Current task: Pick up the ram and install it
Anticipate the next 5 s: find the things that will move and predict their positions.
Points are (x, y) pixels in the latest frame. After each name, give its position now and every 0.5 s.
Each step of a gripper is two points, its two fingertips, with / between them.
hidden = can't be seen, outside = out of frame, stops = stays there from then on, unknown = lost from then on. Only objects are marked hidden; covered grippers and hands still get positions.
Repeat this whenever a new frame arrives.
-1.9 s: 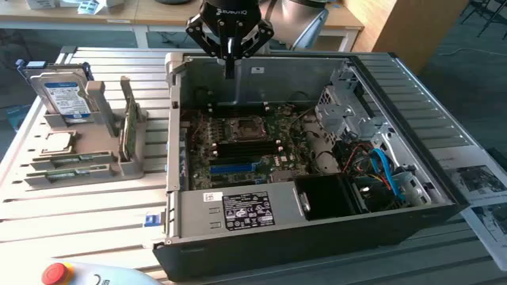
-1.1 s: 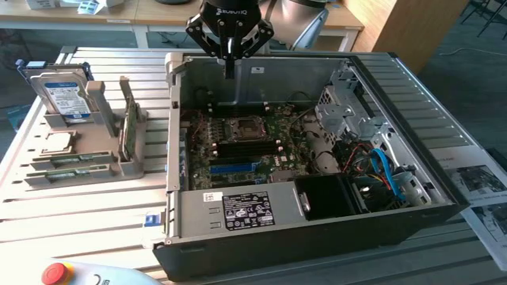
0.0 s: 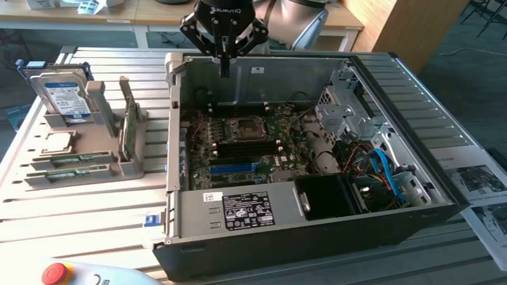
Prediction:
gripper: (222, 75)/(222, 75) (218, 74)/(218, 74) (213, 73)/(213, 73) (207, 72)/(207, 72) (200, 71)/(200, 71) (194, 70)/(193, 70) (187, 69)/(187, 69) (181, 68)/(181, 68) (175, 66)/(175, 66) (168, 66)/(168, 66) (161, 65)/(161, 65)

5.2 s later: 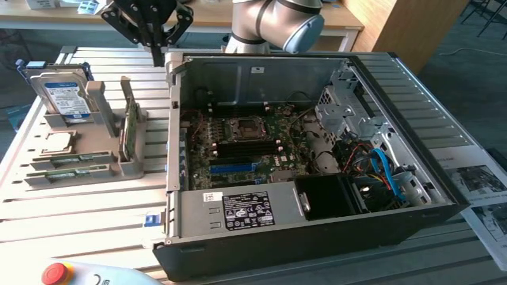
gripper: (157, 64)/(157, 64) (149, 64)/(149, 64) (141, 63)/(140, 63) (132, 63)/(132, 63) (122, 62)/(122, 62) (112, 62)/(112, 62) (103, 61)/(103, 61) (93, 61)/(93, 61) (84, 61)/(84, 61) (74, 60)/(74, 60) (66, 60)/(66, 60)

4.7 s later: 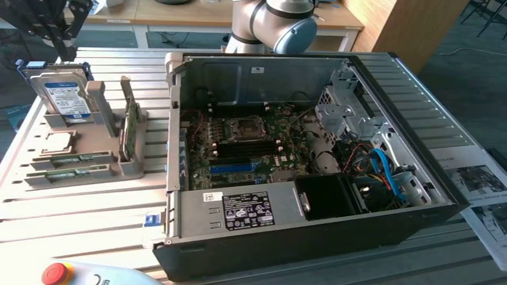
gripper: (71, 60)/(71, 60) (63, 60)/(63, 60) (56, 59)/(56, 59) (55, 59)/(55, 59) (55, 59)/(55, 59) (55, 61)/(55, 61) (53, 64)/(52, 64) stops

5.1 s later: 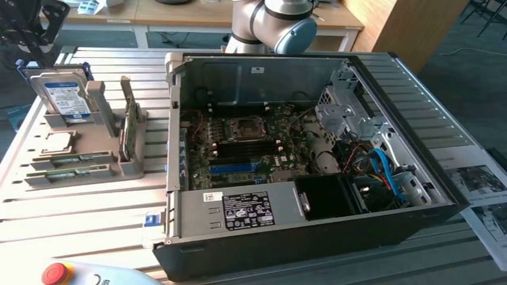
gripper: (50, 66)/(50, 66) (50, 66)/(50, 66) (50, 67)/(50, 67) (48, 71)/(47, 71) (45, 74)/(45, 74) (43, 77)/(43, 77) stops

